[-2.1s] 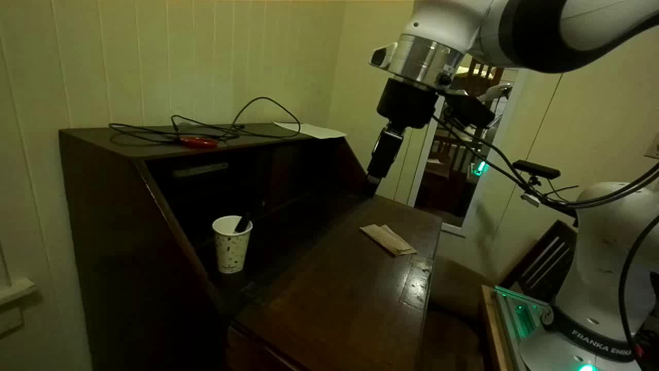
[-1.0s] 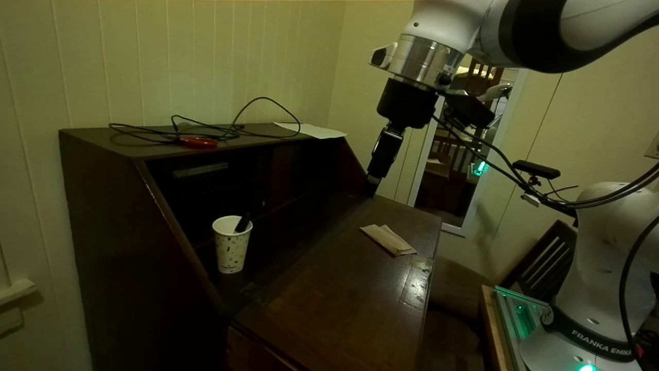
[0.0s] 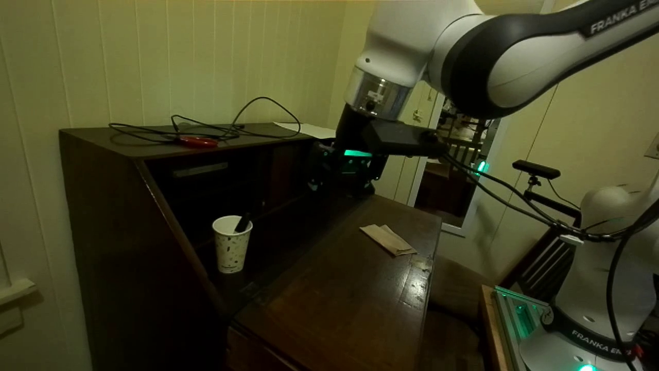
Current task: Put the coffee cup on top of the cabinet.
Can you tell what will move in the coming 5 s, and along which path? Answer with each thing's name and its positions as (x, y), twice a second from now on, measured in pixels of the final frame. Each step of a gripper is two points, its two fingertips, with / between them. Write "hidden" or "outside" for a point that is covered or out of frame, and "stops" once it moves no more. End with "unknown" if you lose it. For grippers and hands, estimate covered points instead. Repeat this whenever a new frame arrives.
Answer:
gripper: (352, 195)/(313, 198) (331, 201)/(292, 197) (325, 205)/(286, 199) (296, 222)/(258, 211) (269, 230)/(231, 219) (256, 236)/(218, 226) (253, 236)/(232, 229) (254, 227)/(225, 218) (268, 221)/(231, 209) (276, 232)/(242, 222) (266, 241)/(247, 236)

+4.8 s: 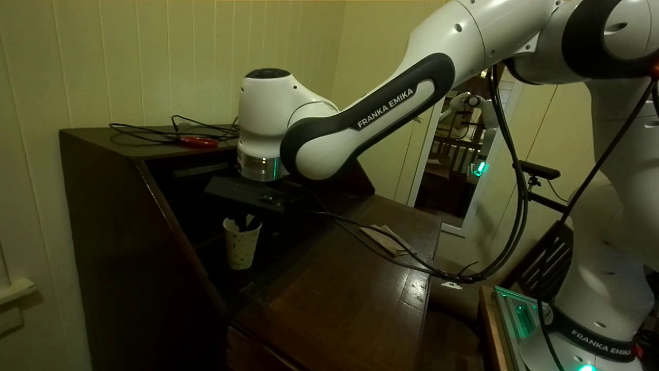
speckled paper coffee cup: (242, 242) (239, 240) (241, 225) (263, 178) (268, 139) (258, 111) (244, 84) (228, 66) (210, 81) (179, 104) (172, 101)
black marker pen: (245, 237) (242, 234) (244, 220) hidden hidden hidden hidden hidden hidden hidden hidden
gripper: (270, 239)/(244, 231) (260, 240)/(253, 238) (256, 228)/(255, 228) (279, 169)/(279, 169) (288, 129)/(287, 129) (286, 124)/(285, 124) (266, 91)/(265, 90) (247, 63)/(246, 62) (231, 75)/(230, 75) (203, 97)/(202, 96) (194, 95)/(193, 95)

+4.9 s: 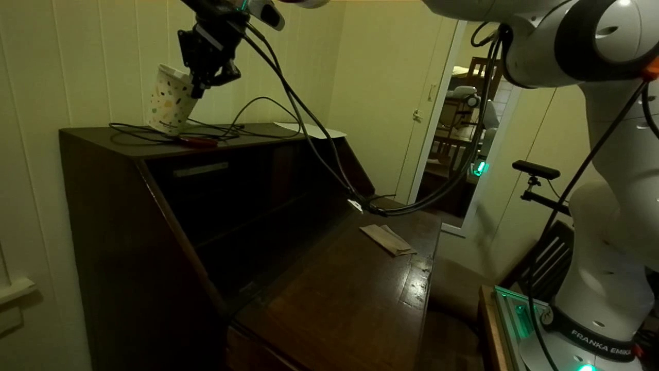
speckled paper coffee cup: (173, 101) (165, 100) (170, 106) (175, 114) (177, 115) (177, 111) (182, 111) (189, 115) (183, 118) (177, 121) (176, 122)
gripper: (196, 95)/(195, 95) (187, 97)/(186, 96) (189, 102)/(188, 101) (197, 114)/(196, 113) (201, 116)/(197, 112) (198, 107)/(197, 106) (204, 104)/(203, 103) (209, 107)/(208, 107) (206, 113)/(205, 112) (208, 117)/(196, 107) (204, 111)/(178, 85)

